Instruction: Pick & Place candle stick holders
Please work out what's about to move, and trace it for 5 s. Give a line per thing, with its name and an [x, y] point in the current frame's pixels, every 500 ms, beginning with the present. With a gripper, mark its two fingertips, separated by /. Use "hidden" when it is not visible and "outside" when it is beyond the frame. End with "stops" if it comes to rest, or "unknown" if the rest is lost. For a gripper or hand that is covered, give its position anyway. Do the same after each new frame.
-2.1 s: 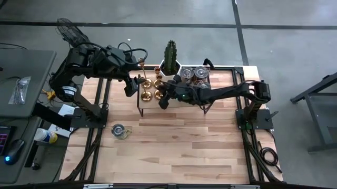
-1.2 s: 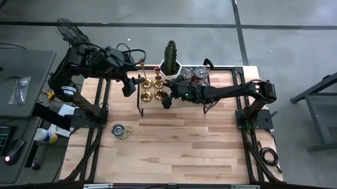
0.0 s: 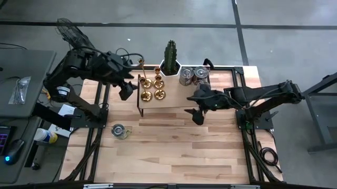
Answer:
clear glass jar with clasp lid: [120, 132] [120, 132] [120, 132] [120, 132] [120, 132] [120, 132] [120, 132] [125, 133] [131, 135] [138, 137] [149, 137]
robot's left gripper: [134, 77]/[138, 86] [122, 99]/[124, 108] [113, 118]/[114, 128] [115, 122]/[116, 136] [114, 123]/[113, 137] [113, 125]/[112, 138] [116, 124]/[113, 137] [111, 125]/[110, 134] [118, 127]/[117, 135] [134, 131]/[132, 139] [147, 134]/[145, 142]
robot's right gripper: [184, 109]/[187, 99] [192, 117]/[194, 105] [198, 122]/[199, 110] stops

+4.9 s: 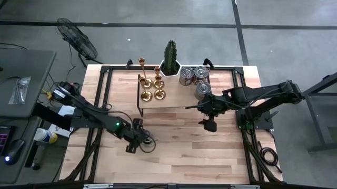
clear glass jar with clasp lid: [145, 137] [162, 138] [166, 138] stops
robot's left gripper: [144, 134]/[142, 142] [158, 132]/[157, 140] [153, 132]/[152, 141] [139, 128]/[138, 137] [136, 121]/[136, 130] [132, 110]/[133, 117] [138, 101]/[139, 108] [133, 96]/[134, 103] [134, 105]/[134, 112] [134, 109]/[133, 116] [134, 110]/[133, 116]
robot's right gripper: [199, 123]/[199, 112] [198, 123]/[199, 112] [197, 132]/[197, 121] [188, 144]/[189, 132] [177, 144]/[178, 131] [171, 136]/[171, 124] [164, 118]/[165, 105] [166, 123]/[167, 110] [172, 133]/[175, 121] [173, 147]/[176, 135] [174, 147]/[174, 135]

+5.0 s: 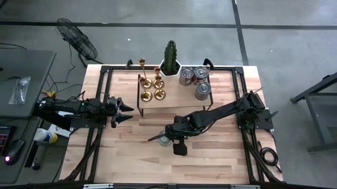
clear glass jar with clasp lid: [166, 138] [166, 138] [166, 138] [166, 138] [166, 138] [166, 138] [166, 138] [166, 138] [171, 134] [178, 122] [181, 109]
robot's right gripper: [174, 147]/[174, 135] [173, 144]/[172, 131] [169, 144]/[169, 129] [166, 144]/[165, 129] [165, 146]/[165, 131] [164, 147]/[164, 133] [163, 147]/[162, 134] [164, 146]/[164, 134] [166, 143]/[168, 131] [169, 131]/[175, 122] [172, 110]/[181, 104]

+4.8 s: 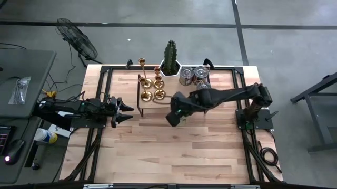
clear glass jar with clasp lid: [181, 113] [182, 104] [184, 96] [186, 93] stops
robot's right gripper: [170, 119]/[179, 111] [173, 104]/[184, 99] [175, 94]/[186, 90] [179, 91]/[190, 87] [181, 90]/[193, 86] [181, 92]/[192, 87] [181, 91]/[192, 86] [180, 92]/[192, 87] [180, 93]/[192, 87] [182, 89]/[194, 83] [187, 84]/[199, 78]

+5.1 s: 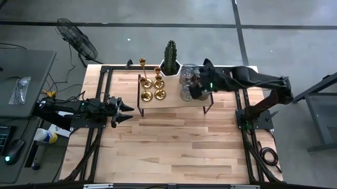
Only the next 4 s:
robot's right gripper: [188, 86]/[200, 79] [195, 97]/[200, 93] [197, 111]/[197, 111] [207, 108]/[207, 108] [208, 113]/[208, 112] [209, 112]/[209, 112] stops

